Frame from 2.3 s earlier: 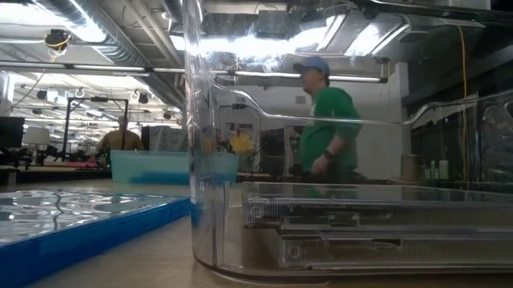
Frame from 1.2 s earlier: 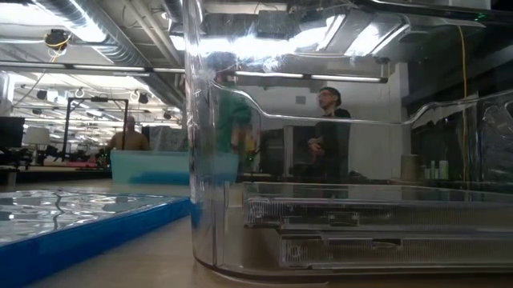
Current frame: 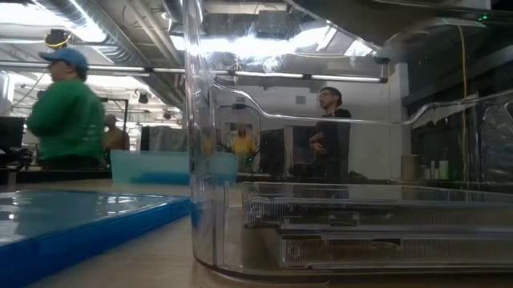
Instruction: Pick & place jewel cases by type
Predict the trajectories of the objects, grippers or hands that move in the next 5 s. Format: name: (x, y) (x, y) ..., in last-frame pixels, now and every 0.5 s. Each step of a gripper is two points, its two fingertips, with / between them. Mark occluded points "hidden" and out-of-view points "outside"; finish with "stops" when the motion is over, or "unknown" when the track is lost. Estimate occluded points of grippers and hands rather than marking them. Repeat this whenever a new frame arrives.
clear jewel case: (381, 6) (401, 52) (401, 84) (398, 95) (391, 150) (388, 184) stops
blue plastic disc case: (64, 220) (64, 220) (64, 220) (64, 220) (64, 220) (64, 220) (62, 219) (59, 217) (93, 208) (152, 194) (222, 190)
robot's left gripper: outside outside (261, 24)/(270, 17) (261, 10)/outside outside outside outside outside (70, 202)/(70, 203) (155, 195)/(155, 195) (227, 179)/(227, 179)
robot's right gripper: outside outside outside outside outside outside outside (368, 11)/(368, 11) (365, 11)/(365, 12) (368, 19)/(368, 20) (373, 68)/(373, 68)

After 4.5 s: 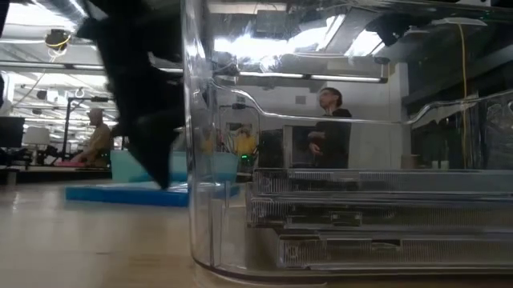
blue plastic disc case: (152, 194) (222, 190) (222, 190) (222, 190) (222, 190) (222, 190) (231, 190) (261, 177) (261, 170) (265, 138) (269, 72)
robot's left gripper: (155, 195)/(155, 195) (227, 179)/(227, 179) (246, 84)/(246, 84) (198, 120)/(202, 116) (174, 159)/(192, 147) (171, 172)/(190, 157) (201, 193)/(220, 176) (244, 185)/(262, 164) (249, 178)/(262, 162) (273, 144)/(273, 144) (267, 63)/(267, 63)
robot's right gripper: (368, 19)/(368, 20) (373, 68)/(373, 68) (353, 109)/(353, 109) (350, 157)/(350, 157) (319, 170)/(319, 170) (306, 192)/(306, 192) (304, 192)/(304, 192) (304, 192)/(304, 192) (306, 193)/(306, 193) (318, 187)/(318, 188) (332, 108)/(332, 108)

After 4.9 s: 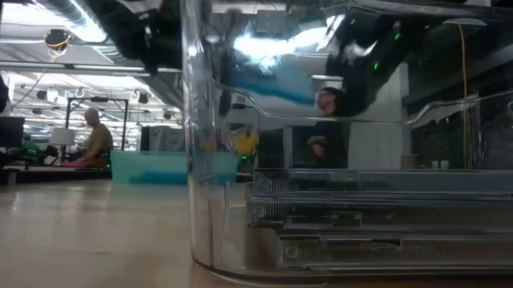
blue plastic disc case: (270, 83) (262, 25) hidden hidden hidden hidden hidden hidden hidden hidden (259, 5)
robot's left gripper: (273, 79)/(273, 79) (252, 18)/(252, 18) outside outside outside outside outside outside outside outside outside
robot's right gripper: (329, 127)/(329, 127) (356, 25)/(356, 25) outside outside outside outside outside outside outside outside outside

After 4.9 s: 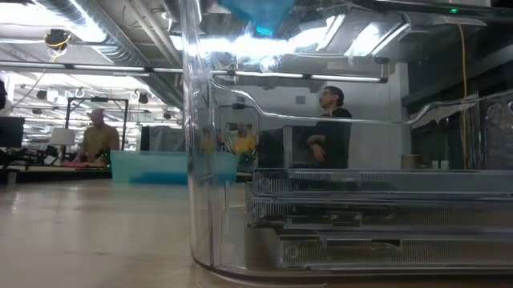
blue plastic disc case: (259, 4) (260, 11) (262, 17) (263, 24) (263, 37) (273, 54) (276, 65) (252, 70) (202, 87) (196, 121) (195, 141)
robot's left gripper: outside (249, 9)/(249, 9) (255, 12)/(255, 11) (256, 15)/(257, 13) (223, 2)/outside outside outside outside outside outside outside
robot's right gripper: outside outside outside outside outside/(277, 1) (293, 31)/(294, 34) (291, 42)/(292, 45) (271, 57)/(271, 61) (219, 74)/(221, 78) (210, 103)/(212, 107) (215, 116)/(217, 119)

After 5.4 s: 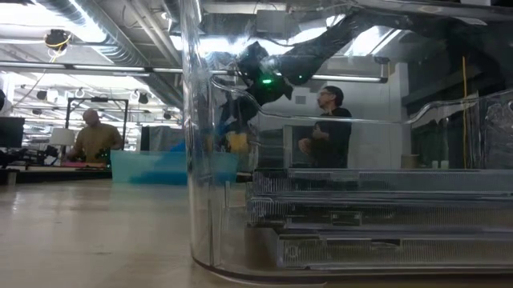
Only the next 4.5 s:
blue plastic disc case: (191, 148) (191, 148) (189, 148) (188, 148) (184, 138) (181, 152) (181, 153) (183, 158) stops
robot's right gripper: (209, 125)/(211, 128) (209, 125)/(211, 128) (209, 124)/(210, 127) (209, 123)/(210, 126) (202, 116)/(204, 119) (203, 126)/(206, 129) (206, 128)/(209, 131) (208, 129)/(212, 133) (206, 127)/(214, 137) (208, 129)/(220, 142)

